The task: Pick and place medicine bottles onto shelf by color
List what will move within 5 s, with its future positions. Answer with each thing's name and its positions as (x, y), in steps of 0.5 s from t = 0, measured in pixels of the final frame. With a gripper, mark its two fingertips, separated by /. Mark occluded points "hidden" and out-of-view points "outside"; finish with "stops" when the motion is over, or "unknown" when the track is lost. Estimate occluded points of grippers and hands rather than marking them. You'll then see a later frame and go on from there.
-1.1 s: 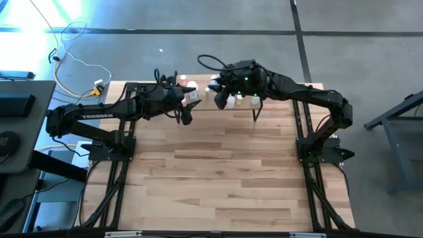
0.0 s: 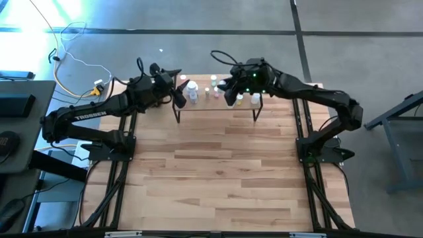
green bottle with white cap: (222, 86) (217, 93) (212, 97) (210, 102) (210, 102) (211, 102) (213, 100) (213, 100) hidden hidden hidden
robot's left gripper: (182, 70)/(190, 79) (182, 70)/(190, 79) (182, 70)/(190, 79) (182, 71)/(190, 81) (182, 71)/(190, 81) (182, 71)/(190, 81) (182, 72)/(190, 81) (182, 72)/(190, 81) (180, 82)/(186, 92) (167, 99)/(170, 108) (162, 119)/(163, 128)
robot's right gripper: (218, 85)/(220, 82) (213, 94)/(215, 90) (208, 97)/(209, 94) (206, 104)/(208, 100) (207, 104)/(208, 100) (208, 103)/(210, 99) (209, 103)/(211, 97) (208, 102)/(211, 96) (207, 96)/(210, 91) (202, 87)/(206, 82) (197, 95)/(200, 90)

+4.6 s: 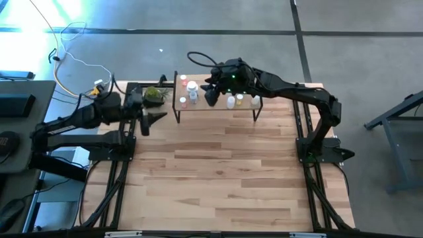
robot's left gripper: (166, 103)/(168, 113) (162, 121)/(162, 131) (166, 129)/(166, 138) stops
robot's right gripper: (201, 87)/(205, 81) (196, 98)/(200, 92) (211, 98)/(216, 92) (249, 94)/(254, 87) (267, 109)/(271, 103) (269, 120)/(272, 115) (270, 127)/(272, 121) (266, 136)/(267, 130) stops

